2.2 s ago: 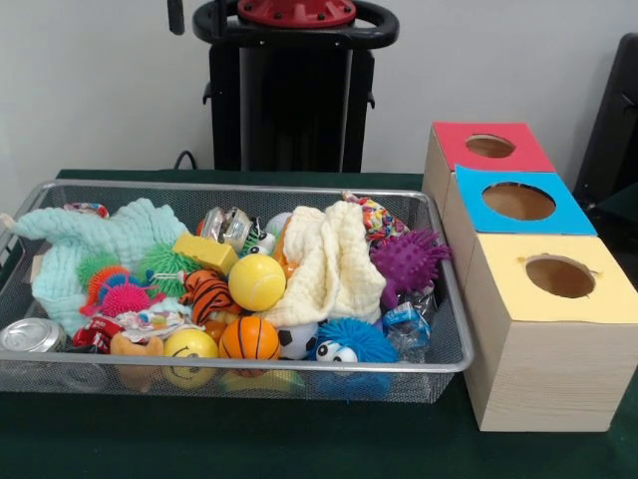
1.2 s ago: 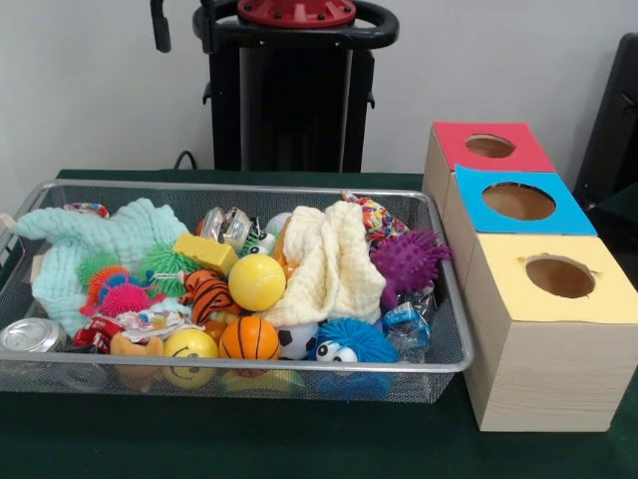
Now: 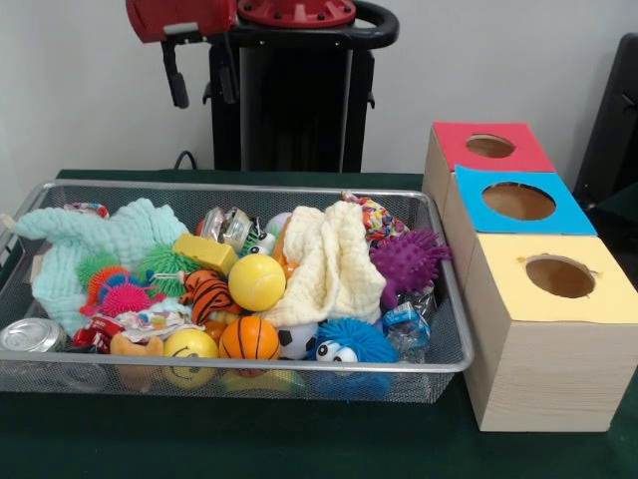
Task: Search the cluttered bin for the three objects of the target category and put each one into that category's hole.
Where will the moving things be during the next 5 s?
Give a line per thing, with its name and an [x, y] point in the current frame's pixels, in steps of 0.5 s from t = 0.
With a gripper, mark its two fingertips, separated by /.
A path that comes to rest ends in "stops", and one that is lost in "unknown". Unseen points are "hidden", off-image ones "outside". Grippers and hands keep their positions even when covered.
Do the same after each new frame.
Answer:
gripper: [224, 101]/[186, 107] [242, 118]/[205, 126] [258, 132]/[223, 142] [252, 146]/[216, 157] [233, 161]/[194, 171] [226, 168]/[185, 177] [253, 176]/[211, 185] [267, 181]/[226, 190] [252, 186]/[210, 195] [249, 190]/[208, 200] [221, 195]/[181, 206]

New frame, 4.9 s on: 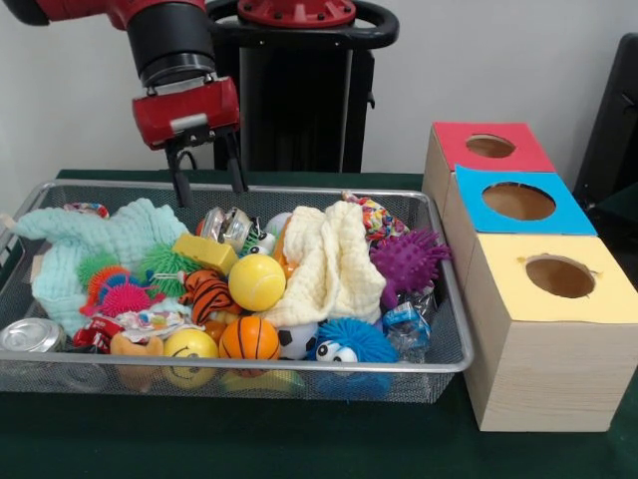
gripper: [222, 195]/[182, 206] [222, 204]/[185, 215] [249, 200]/[216, 211] [256, 200]/[223, 211] [261, 201]/[229, 212] [260, 200]/[226, 211] [223, 195]/[189, 205] [195, 228]/[160, 237] [210, 296]/[170, 306] [237, 321]/[194, 332] [223, 321]/[179, 330]

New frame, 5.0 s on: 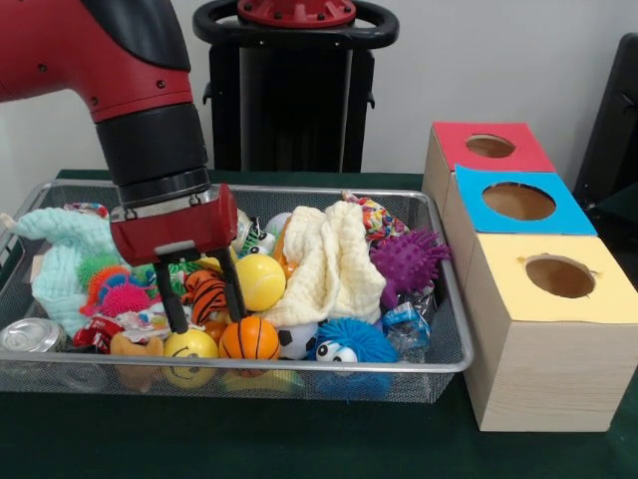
gripper: [230, 322]/[186, 332] [197, 315]/[152, 323] [159, 306]/[114, 311] [166, 294]/[122, 298] [199, 289]/[157, 294] [217, 289]/[176, 293] [217, 288]/[178, 292] [215, 292]/[178, 295] [218, 295]/[181, 297] [221, 299]/[190, 301] [210, 300]/[210, 300]

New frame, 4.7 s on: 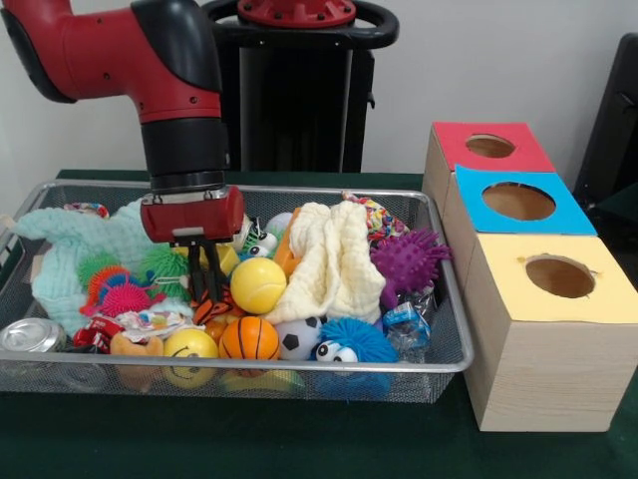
orange tiger-striped soft toy: [214, 297] [216, 297] [217, 277] [215, 255] [205, 230] [227, 204] [279, 185] [329, 168] [366, 155] [397, 146] [425, 140]
yellow tennis ball: [258, 285] [259, 285] [269, 280] [267, 280] [230, 300] stops
yellow toy cheese wedge: [207, 257] [208, 256] [212, 250] stops
gripper: [208, 300]/[207, 300] [210, 299]/[210, 299] [212, 283]/[212, 283] [209, 252]/[209, 252] [197, 226]/[197, 226] [216, 197]/[216, 197] [279, 177]/[279, 177] [321, 164]/[321, 164] [360, 149]/[360, 149] [400, 140]/[400, 140] [416, 133]/[416, 133]

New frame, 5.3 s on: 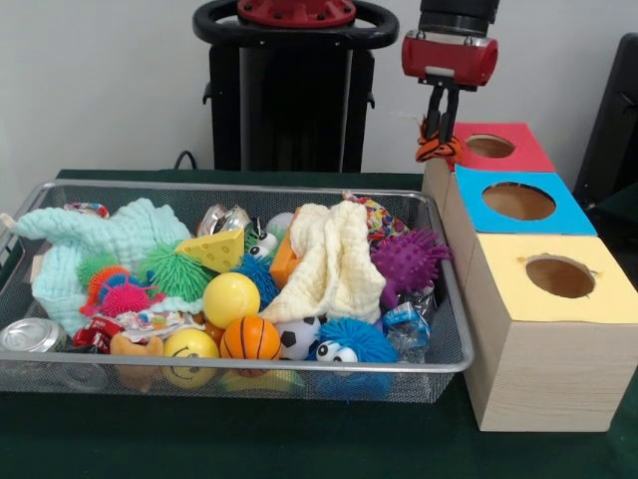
orange tiger-striped soft toy: [439, 142] [465, 138] [486, 132] [481, 138] [478, 139] [480, 140] [482, 143] [485, 152] [486, 166] [483, 179] [483, 182]
gripper: [429, 136]/[429, 136] [454, 134]/[454, 134] [487, 121]/[487, 121] [466, 129]/[466, 129] [465, 131]/[465, 131] [468, 133]/[468, 133] [472, 142]/[472, 142] [478, 148]/[478, 148] [481, 179]/[459, 171] [481, 179]/[459, 171] [463, 177]/[463, 177]

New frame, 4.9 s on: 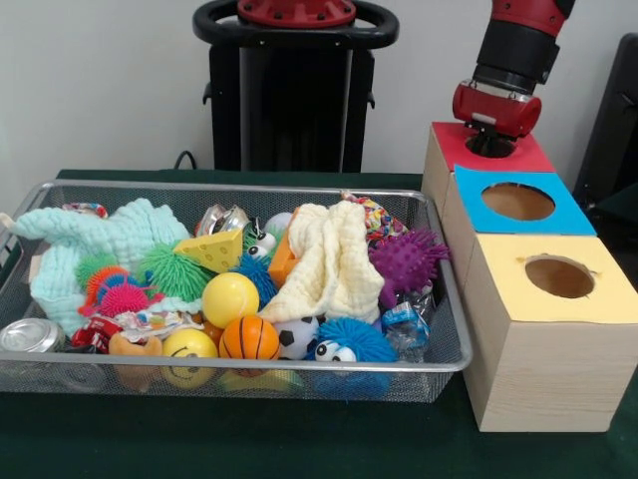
gripper: [481, 179]/[459, 171] [454, 180]/[454, 180] [458, 178]/[458, 178] [476, 157]/[476, 157] [485, 130]/[485, 130] [478, 103]/[478, 103] [423, 80]/[423, 80] [325, 78]/[325, 78] [276, 114]/[276, 114] [282, 153]/[282, 153] [313, 151]/[313, 151]

